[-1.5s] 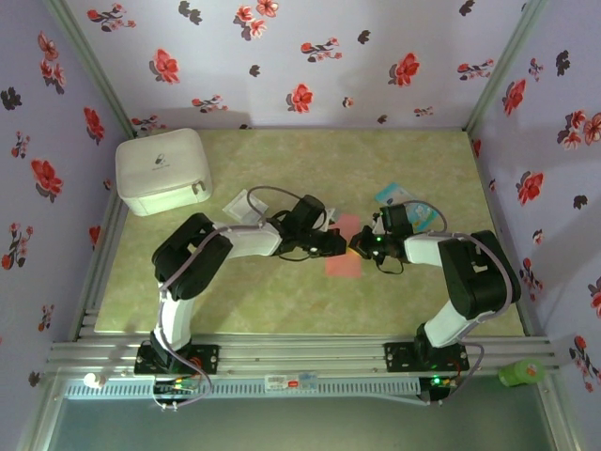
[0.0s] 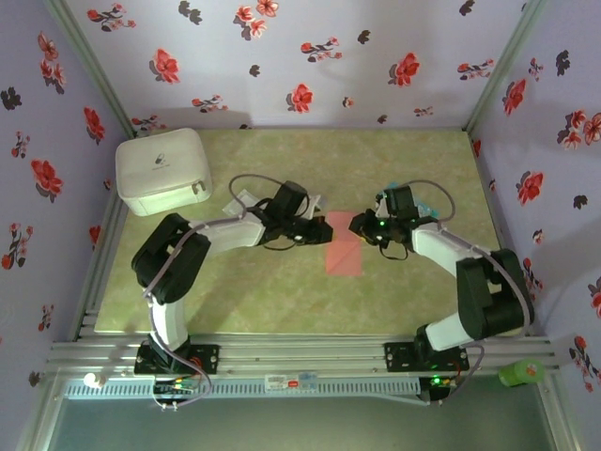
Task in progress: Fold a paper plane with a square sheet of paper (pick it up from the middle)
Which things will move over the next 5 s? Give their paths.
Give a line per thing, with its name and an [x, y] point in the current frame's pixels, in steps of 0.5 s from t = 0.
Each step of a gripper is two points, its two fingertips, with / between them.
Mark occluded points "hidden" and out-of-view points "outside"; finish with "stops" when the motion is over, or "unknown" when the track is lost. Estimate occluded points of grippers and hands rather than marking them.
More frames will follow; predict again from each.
pink sheet of paper: [344, 243] [343, 245] [343, 246] [343, 246] [344, 246] [344, 246] [344, 246] [344, 244] [349, 243] [360, 242] [349, 244]
robot's left gripper: [334, 239]/[334, 239] [336, 245]/[336, 245] [333, 256]/[333, 256] [335, 258]/[335, 258] [335, 258]/[335, 258] [335, 258]/[335, 258] [334, 258]/[335, 258] [330, 258]/[333, 258] [294, 226]/[304, 226] [250, 228]/[263, 226] [225, 226]/[240, 222]
robot's right gripper: [351, 228]/[355, 232] [357, 255]/[363, 261] [351, 263]/[360, 270] [351, 260]/[361, 268] [344, 248]/[356, 259] [346, 245]/[356, 255] [348, 238]/[354, 245] [352, 244]/[352, 244] [358, 224]/[358, 224] [384, 219]/[384, 219] [332, 236]/[333, 236]

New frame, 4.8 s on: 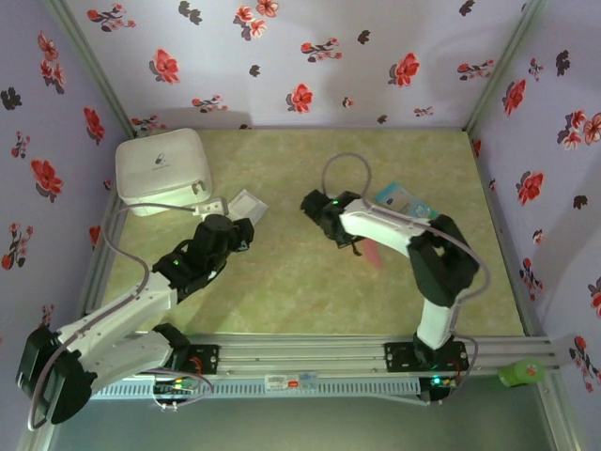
pink sheet of paper: [366, 241] [322, 248] stops
robot's left gripper: [231, 225]/[246, 221] [223, 228]/[239, 223] [257, 234]/[263, 233] [287, 238]/[295, 236] [296, 247]/[305, 243] [305, 249]/[313, 245] [305, 252]/[312, 249] [305, 253]/[312, 249] [307, 252]/[312, 250] [310, 250]/[311, 250] [307, 246]/[307, 246]
robot's right gripper: [362, 230]/[362, 230] [299, 245]/[310, 242] [340, 235]/[344, 238] [333, 246]/[334, 247] [336, 252]/[337, 253] [336, 252]/[337, 253] [336, 252]/[338, 253] [336, 252]/[338, 253] [336, 252]/[338, 253] [335, 250]/[338, 253] [330, 247]/[339, 249]

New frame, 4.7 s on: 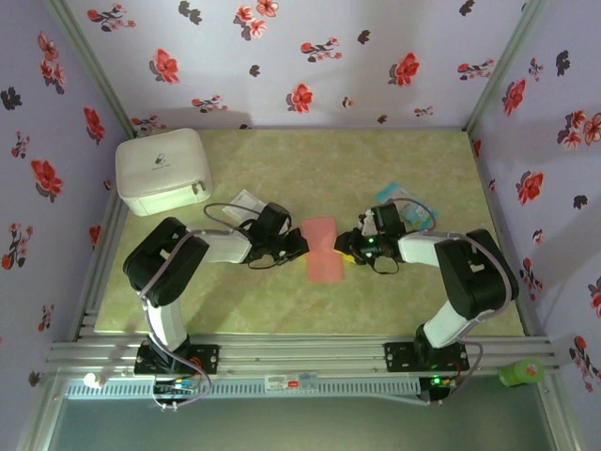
robot's left gripper: [308, 250]/[309, 250] [306, 247]/[306, 247] [305, 246]/[305, 246] [306, 246]/[306, 246] [307, 244]/[307, 244] [307, 244]/[307, 244] [297, 246]/[304, 241] [293, 221]/[301, 217] [311, 221]/[315, 219] [313, 236]/[317, 235] [311, 239]/[315, 238]
robot's right gripper: [334, 248]/[341, 253] [322, 267]/[332, 261] [310, 283]/[320, 268] [311, 282]/[321, 267] [314, 273]/[319, 266] [317, 268]/[319, 267] [319, 267]/[319, 267] [304, 265]/[304, 265] [307, 268]/[307, 268] [313, 268]/[313, 268] [317, 267]/[317, 267]

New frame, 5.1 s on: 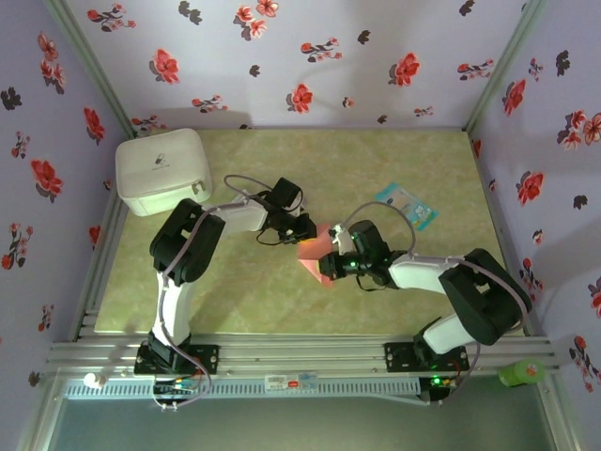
robot's left gripper: [311, 239]/[315, 238] [312, 239]/[316, 237] [312, 239]/[316, 237] [312, 239]/[316, 237] [312, 239]/[316, 237] [312, 239]/[316, 237] [312, 239]/[316, 237] [312, 239]/[316, 237] [312, 238]/[316, 237] [308, 224]/[313, 222] [315, 244]/[315, 244]
robot's right gripper: [318, 265]/[318, 265] [326, 261]/[326, 261] stops

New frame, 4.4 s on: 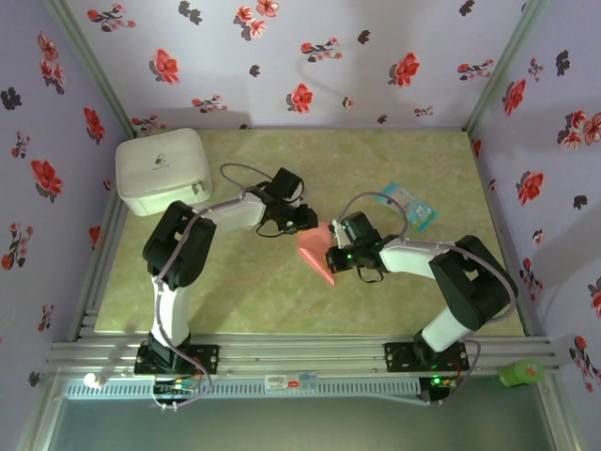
robot's left gripper: [309, 228]/[316, 226] [312, 242]/[312, 242] [319, 249]/[320, 249] [318, 256]/[318, 256] [317, 257]/[317, 257] stops
robot's right gripper: [329, 260]/[329, 260] [329, 260]/[329, 260] [329, 260]/[329, 260] [329, 260]/[329, 260] [329, 260]/[329, 260] [329, 260]/[329, 260] [329, 253]/[339, 252] [317, 272]/[318, 272] [321, 275]/[323, 275] [323, 278]/[325, 278] [328, 285]/[330, 285]

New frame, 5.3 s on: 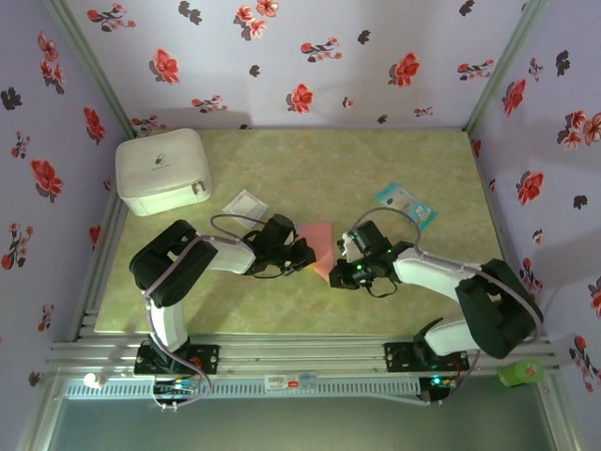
robot's left gripper: [316, 260]/[316, 260] [316, 260]/[316, 260] [316, 260]/[316, 260] [315, 257]/[317, 257] [320, 263]/[321, 263] [316, 259]/[316, 259] [304, 248]/[304, 248] [296, 238]/[297, 238] [316, 256]/[317, 256] stops
robot's right gripper: [330, 284]/[331, 284] [320, 273]/[320, 273] [325, 274]/[325, 274] [325, 275]/[325, 275] [325, 275]/[325, 275] [325, 275]/[325, 275] [325, 275]/[325, 275] [328, 274]/[328, 274] [328, 274]/[328, 274] [323, 270]/[324, 271] [327, 282]/[328, 282]

